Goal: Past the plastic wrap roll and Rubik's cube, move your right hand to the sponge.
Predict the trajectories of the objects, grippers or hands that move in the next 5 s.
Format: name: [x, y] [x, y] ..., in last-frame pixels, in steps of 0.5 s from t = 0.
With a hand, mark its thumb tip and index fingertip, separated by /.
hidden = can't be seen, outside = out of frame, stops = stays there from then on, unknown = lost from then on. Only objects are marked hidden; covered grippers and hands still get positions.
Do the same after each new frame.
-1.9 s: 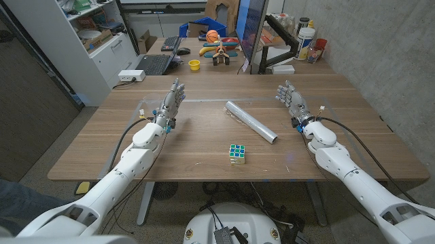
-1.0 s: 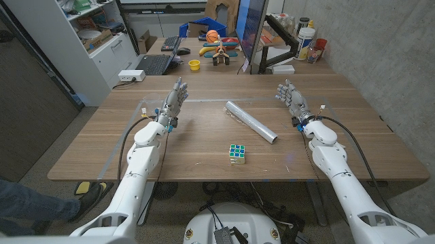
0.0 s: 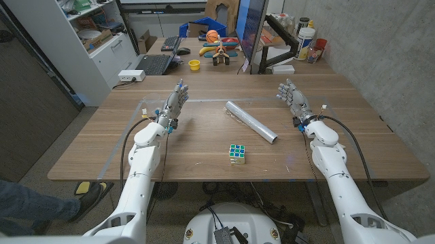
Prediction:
right robot hand: [288, 79]/[280, 85] [290, 79]/[282, 83] [292, 79]/[284, 83] [295, 80]/[286, 84] [297, 80]/[289, 84] [299, 80]/[292, 84] [301, 81]/[293, 84] [302, 82]/[294, 85] [303, 83]/[295, 85] stops

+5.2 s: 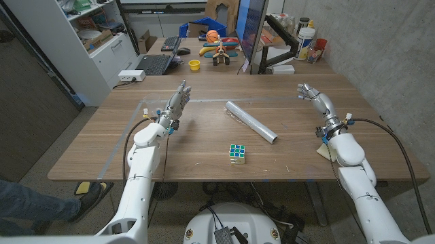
right robot hand: [305, 84]/[298, 85] [304, 87]/[298, 86] [303, 90]/[299, 88] [303, 91]/[299, 88] [304, 93]/[301, 89] [304, 95]/[302, 91] [305, 97]/[305, 93] [307, 100]/[307, 96] [307, 102]/[308, 98] [307, 105]/[308, 100] [307, 108]/[309, 102]

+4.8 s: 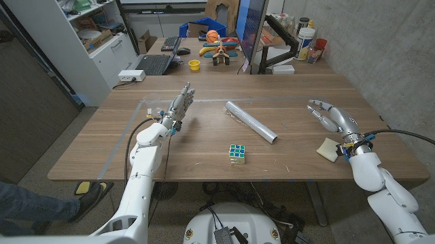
right robot hand: [307, 106]/[309, 101] [307, 110]/[310, 104] [308, 113]/[311, 107] [308, 117]/[312, 109] [309, 119]/[312, 112] [309, 121]/[313, 114] [309, 123]/[313, 116] [309, 126]/[313, 118] [309, 128]/[313, 121] [309, 131]/[313, 124] [309, 134]/[313, 126]

